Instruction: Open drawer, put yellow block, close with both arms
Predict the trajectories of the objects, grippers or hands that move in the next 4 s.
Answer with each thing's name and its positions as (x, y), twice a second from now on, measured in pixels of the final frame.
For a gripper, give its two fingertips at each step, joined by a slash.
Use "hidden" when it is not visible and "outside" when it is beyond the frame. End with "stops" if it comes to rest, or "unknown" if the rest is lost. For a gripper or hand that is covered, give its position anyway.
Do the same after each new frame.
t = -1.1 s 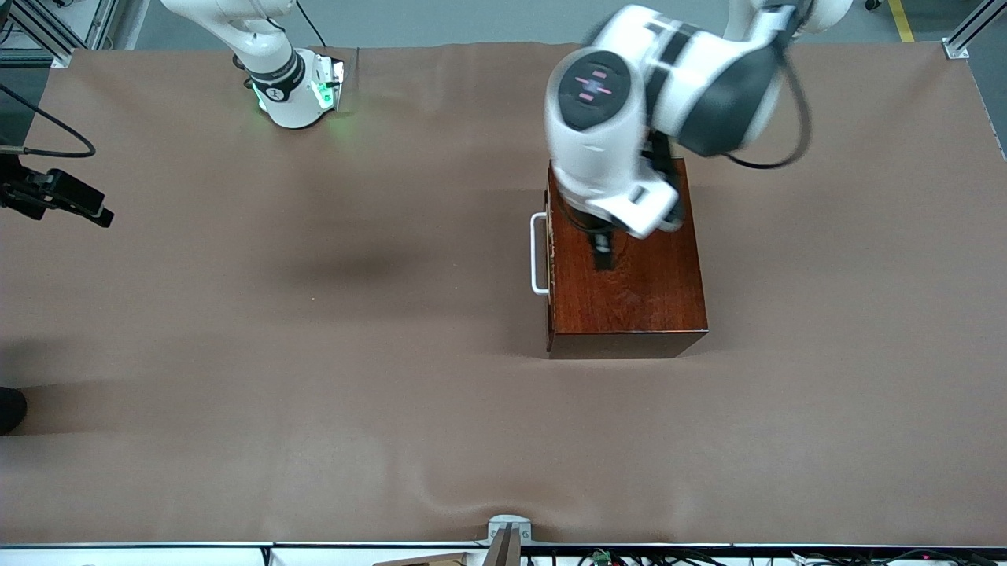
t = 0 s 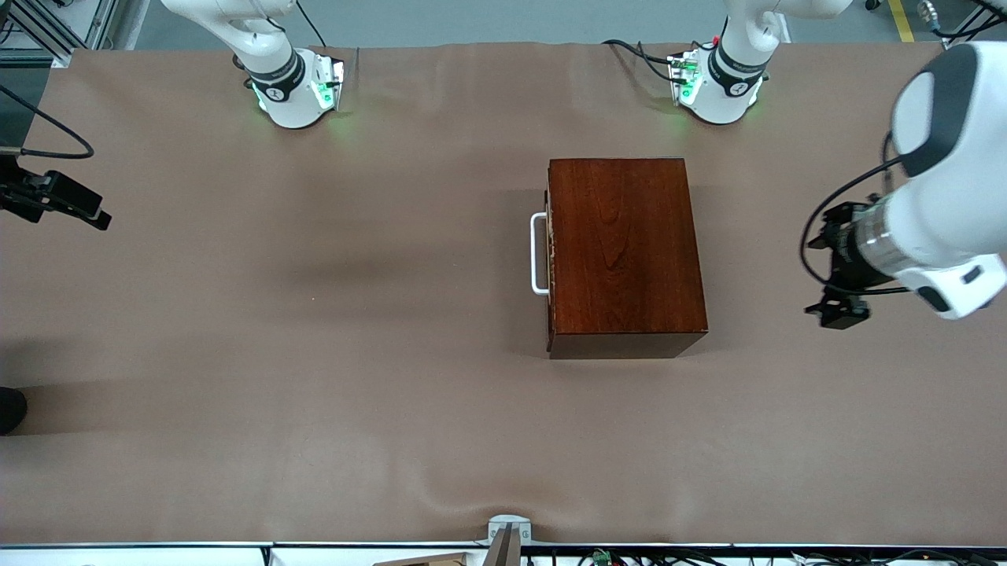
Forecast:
robot's left gripper: (815, 309)/(816, 249) (838, 274)/(848, 215) (845, 242)/(865, 187) (855, 223)/(889, 179) (871, 203)/(921, 172) (858, 193)/(919, 176) (859, 182)/(925, 178) (848, 178)/(917, 180) (860, 179)/(931, 179)

